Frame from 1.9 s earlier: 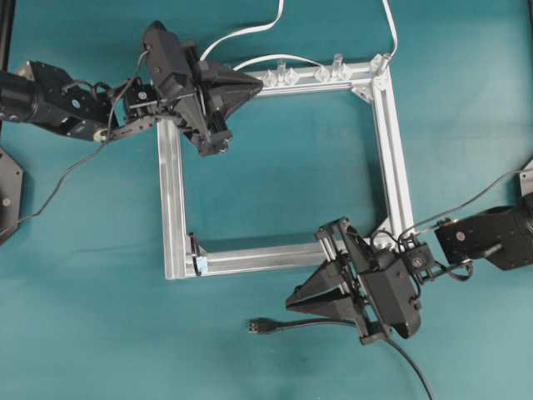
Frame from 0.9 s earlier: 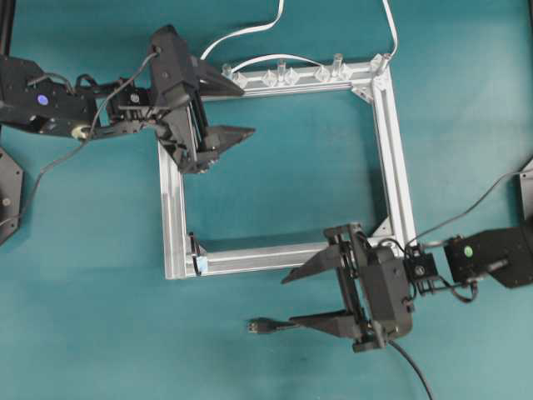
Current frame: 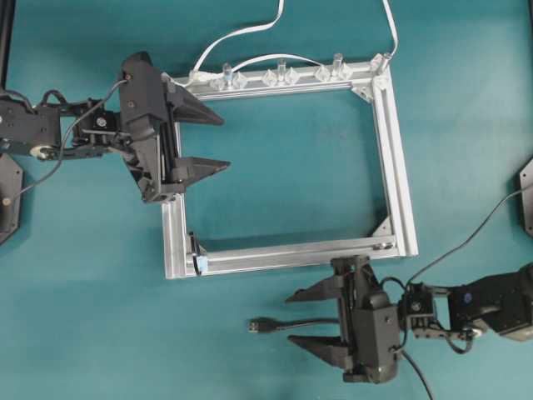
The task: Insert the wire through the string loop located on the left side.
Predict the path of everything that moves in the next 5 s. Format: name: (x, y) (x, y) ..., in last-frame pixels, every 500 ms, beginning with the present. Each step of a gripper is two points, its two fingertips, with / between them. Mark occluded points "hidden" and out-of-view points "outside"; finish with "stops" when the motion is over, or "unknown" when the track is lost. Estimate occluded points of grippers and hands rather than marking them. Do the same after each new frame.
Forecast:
black USB cable: (346, 324) (346, 324) (345, 326) (343, 328) (341, 331) (346, 328) (353, 321) (355, 318) (355, 305) (356, 283) (356, 271)
robot's left gripper: (221, 116)/(230, 171) (217, 119)/(225, 174) (215, 119)/(224, 172) (215, 119)/(224, 172) (215, 119)/(224, 172) (214, 119)/(222, 173) (214, 120)/(222, 173) (214, 120)/(222, 173) (214, 120)/(222, 173) (202, 121)/(210, 175) (175, 130)/(180, 185)
robot's right gripper: (291, 347)/(288, 300) (288, 347)/(285, 302) (287, 349)/(284, 305) (286, 338)/(284, 315) (282, 329)/(282, 322) (282, 328)/(281, 322) (291, 327)/(290, 320) (287, 321)/(286, 314) (286, 318)/(285, 311) (275, 281)/(274, 274) (268, 255)/(268, 249)

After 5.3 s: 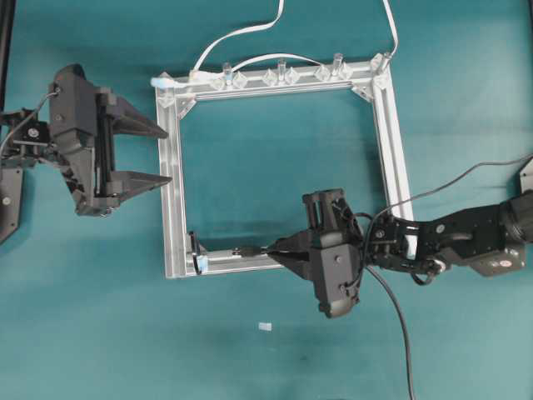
black USB cable: (356, 265) (356, 264) (356, 263) (350, 263) (340, 263) (330, 263) (321, 263) (313, 265) stops
robot's left gripper: (164, 131)/(169, 186) (162, 131)/(167, 186) (162, 131)/(167, 186) (152, 151)/(152, 207) (143, 169)/(139, 226) (130, 177)/(124, 233) (115, 176)/(108, 233) (105, 176)/(97, 232) (104, 176)/(96, 232) (105, 184)/(96, 240) (105, 208)/(93, 263)
robot's right gripper: (270, 257)/(269, 251) (270, 256)/(269, 250) (270, 256)/(269, 249) (260, 255)/(260, 248) (247, 254)/(247, 247) (232, 255)/(232, 248) (216, 251)/(216, 244) (203, 254)/(203, 248) stops

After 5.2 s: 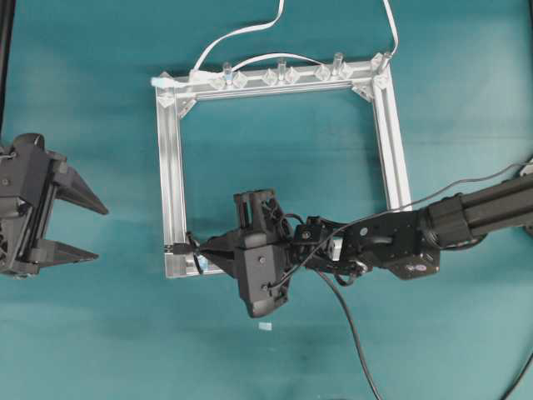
black USB cable: (312, 267) (312, 267) (312, 267) (312, 267) (312, 267) (312, 267) (311, 269) (307, 276) (303, 292) (301, 306) (296, 317)
robot's left gripper: (105, 208)/(93, 263) (128, 213)/(118, 269) (158, 221)/(151, 276) (186, 229)/(180, 282) (182, 247)/(181, 264) (182, 247)/(181, 264) (182, 247)/(181, 264) (166, 244)/(164, 261) (137, 247)/(134, 264) (124, 244)/(122, 261) (105, 244)/(103, 260)
robot's right gripper: (201, 255)/(200, 248) (200, 255)/(200, 248) (200, 256)/(200, 249) (200, 256)/(200, 249) (200, 257)/(200, 250) (202, 259)/(202, 251) (204, 282)/(200, 228) stops

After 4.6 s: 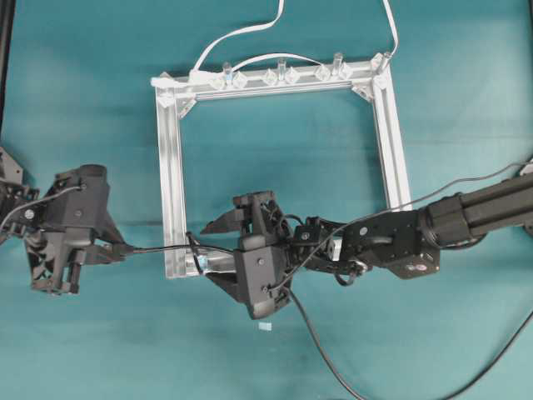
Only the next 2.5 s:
black USB cable: (301, 308) (295, 318) (295, 321) stops
robot's left gripper: (122, 244)/(119, 261) (104, 245)/(102, 262) (103, 248)/(100, 265) (101, 235)/(93, 275) (102, 235)/(94, 274) (110, 214)/(103, 254)
robot's right gripper: (204, 281)/(201, 228) (204, 281)/(201, 229) (204, 281)/(201, 229) (204, 281)/(200, 228) (208, 280)/(205, 227) (219, 256)/(218, 200)

